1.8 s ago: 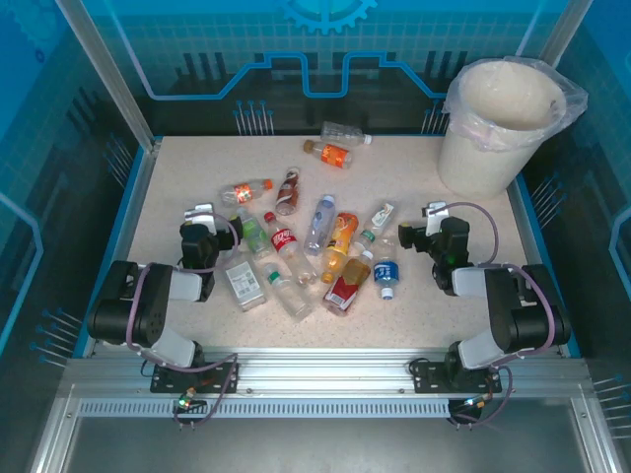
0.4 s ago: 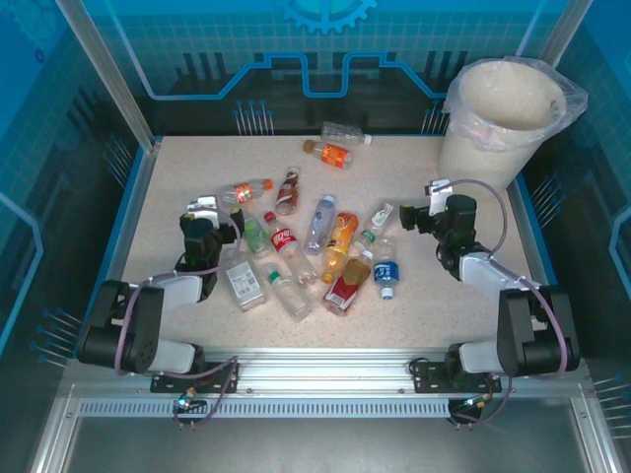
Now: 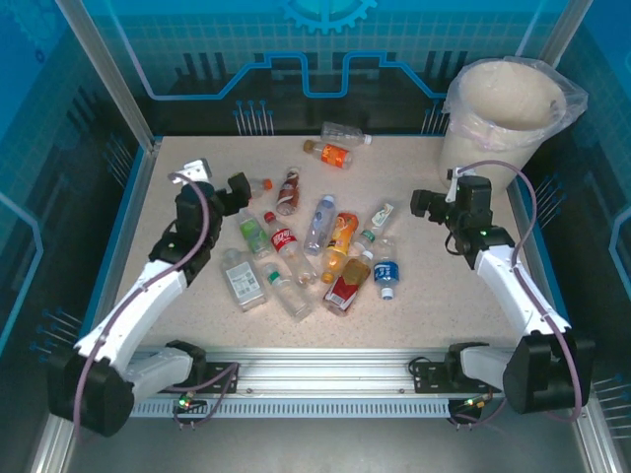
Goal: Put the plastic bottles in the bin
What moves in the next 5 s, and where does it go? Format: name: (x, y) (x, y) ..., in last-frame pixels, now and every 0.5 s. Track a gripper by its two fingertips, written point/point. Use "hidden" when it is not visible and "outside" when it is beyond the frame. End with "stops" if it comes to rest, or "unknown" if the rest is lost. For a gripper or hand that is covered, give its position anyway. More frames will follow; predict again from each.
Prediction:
blue-label water bottle: (385, 266) (385, 266) (392, 266) (398, 263) (449, 172) (481, 109) (495, 85) hidden hidden hidden hidden
robot's left gripper: (201, 189)/(236, 178) (216, 254)/(245, 236) (228, 269)/(255, 250) (235, 264)/(262, 246) (237, 256)/(262, 237) (238, 254)/(262, 234) (238, 257)/(262, 236) (235, 263)/(260, 242) (232, 263)/(257, 243) (226, 264)/(253, 244) (218, 278)/(248, 259)
robot's right gripper: (420, 196)/(455, 201) (376, 252)/(409, 252) (380, 264)/(406, 263) (387, 256)/(408, 256) (431, 165)/(452, 169) (481, 82)/(494, 96) (503, 67)/(507, 92) (504, 53)/(507, 89) (502, 67)/(516, 105) (448, 121)/(482, 137) (391, 216)/(420, 213)

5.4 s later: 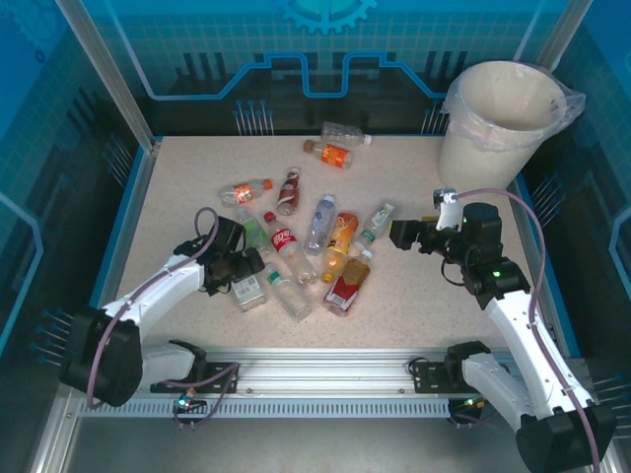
square clear bottle with white label: (243, 280) (244, 277) (261, 259) (279, 241) (309, 224) (349, 210) (352, 207) (355, 203) (399, 186) (454, 130) (498, 70)
robot's left gripper: (223, 282)/(254, 266) (225, 274)/(256, 264) (228, 270)/(254, 262) (236, 247)/(259, 237) (307, 211)/(328, 207) (336, 203)/(358, 200) (338, 199)/(359, 196) (336, 198)/(362, 194) (297, 184)/(323, 175) (267, 215)/(298, 202) (247, 235)/(277, 218)
robot's right gripper: (392, 222)/(422, 220) (392, 224)/(422, 220) (394, 227)/(423, 222) (394, 232)/(422, 225) (367, 251)/(389, 237) (343, 247)/(366, 230) (343, 227)/(360, 219) (349, 226)/(364, 219) (386, 211)/(402, 210) (446, 136)/(461, 142) (475, 82)/(488, 94)

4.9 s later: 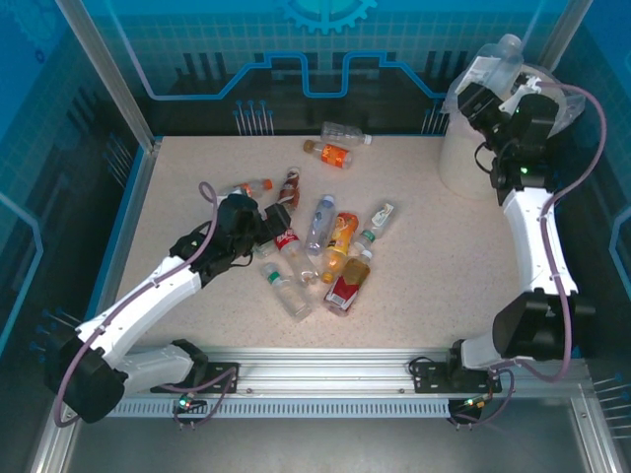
lime-green label bottle: (256, 234) (256, 234) (256, 234) (256, 234) (256, 234) (256, 234) (256, 234) (254, 234) (254, 234) (267, 227) (335, 195)
robot's left gripper: (251, 231)/(281, 215) (236, 243)/(266, 226) (234, 247)/(265, 229) (225, 246)/(254, 225) (220, 253)/(250, 232) (228, 253)/(261, 236) (229, 238)/(260, 223) (235, 229)/(256, 216) (241, 227)/(257, 218) (242, 214)/(256, 206) (321, 184)/(336, 181)
robot's right gripper: (467, 88)/(481, 100) (493, 78)/(507, 95) (482, 81)/(507, 106) (416, 101)/(449, 106) (336, 162)/(366, 144) (351, 218)/(380, 207) (365, 231)/(395, 220) (366, 241)/(395, 230) (365, 242)/(394, 231) (360, 240)/(386, 229) (342, 236)/(362, 224)

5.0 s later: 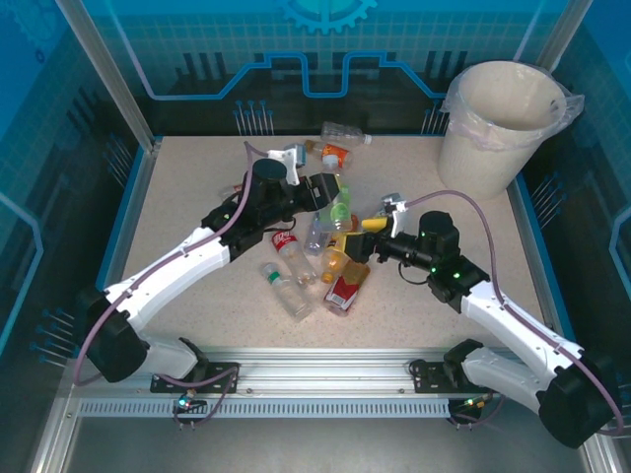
lime-green label bottle: (335, 195) (351, 191) (363, 190) (409, 145) (463, 88) hidden hidden hidden hidden hidden hidden
green-necked bottle with white label: (377, 224) (377, 224) (377, 224) (377, 224) (377, 224) (377, 224) (377, 224) (377, 223) (377, 223) (377, 223) (390, 213)
robot's left gripper: (322, 184)/(336, 181) (338, 183)/(352, 180) (334, 182)/(358, 177) (290, 183)/(316, 172) (267, 210)/(295, 194) (255, 230)/(286, 214) (249, 240)/(280, 225) (252, 248)/(283, 233) (254, 261)/(285, 246) (250, 279)/(279, 262) (254, 284)/(282, 267)
robot's right gripper: (342, 235)/(362, 224) (336, 219)/(353, 212) (344, 217)/(357, 214) (388, 194)/(402, 196) (433, 110)/(447, 116) (486, 72)/(501, 84) (483, 84)/(508, 103) (481, 75)/(510, 96) (427, 127)/(459, 139) (376, 201)/(409, 208) (375, 216)/(399, 222)

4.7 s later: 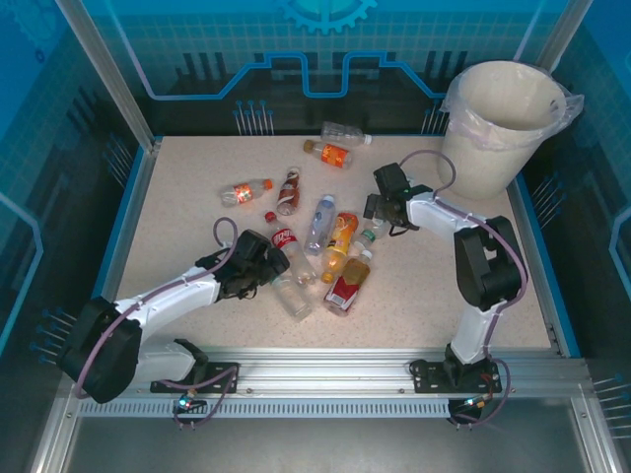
green-necked bottle with white label: (378, 223) (398, 207) (422, 184) (463, 136) (499, 93) (504, 85) (504, 80) hidden hidden hidden hidden
white bin with plastic liner: (501, 128) (501, 128) (501, 128) (501, 128) (501, 128) (501, 128) (501, 128) (501, 128) (500, 128) (493, 129) (484, 130)
robot's right gripper: (375, 211)/(407, 218) (377, 214)/(397, 220) (426, 155)/(442, 162) (498, 86)/(503, 101) (518, 81)/(515, 98) (523, 69)/(529, 87) (507, 62)/(523, 77) (522, 35)/(545, 65) (490, 42)/(524, 66) (441, 91)/(477, 90) (429, 111)/(449, 106)

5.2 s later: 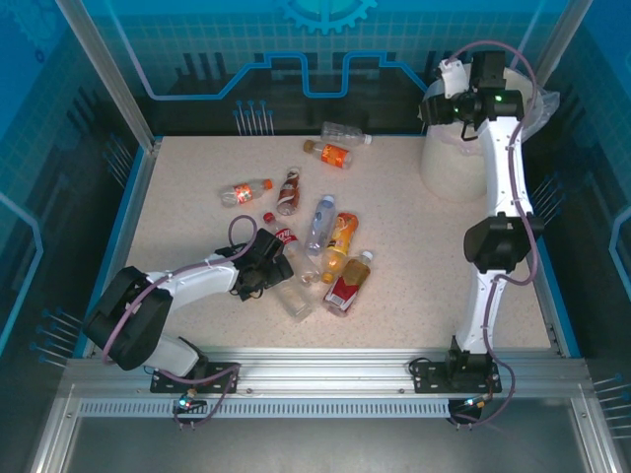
clear green-necked bottle: (288, 294) (286, 295) (284, 298) (283, 302) (282, 287) (314, 239) (337, 213) (343, 208) (380, 189) (452, 106) (495, 65)
robot's left gripper: (254, 288)/(283, 273) (256, 288)/(273, 280) (260, 287)/(287, 271) (269, 307)/(293, 290) (268, 299)/(286, 289) (308, 225)/(326, 218) (335, 211)/(351, 205) (336, 207)/(352, 200) (314, 201)/(340, 189) (236, 234)/(262, 213) (220, 250)/(247, 228)
robot's right gripper: (423, 111)/(441, 105) (415, 110)/(449, 98) (368, 202)/(402, 183) (383, 223)/(419, 210) (377, 238)/(409, 227) (362, 245)/(384, 232) (333, 247)/(354, 232) (333, 234)/(347, 226) (368, 213)/(384, 209) (434, 124)/(450, 128) (474, 84)/(492, 93)

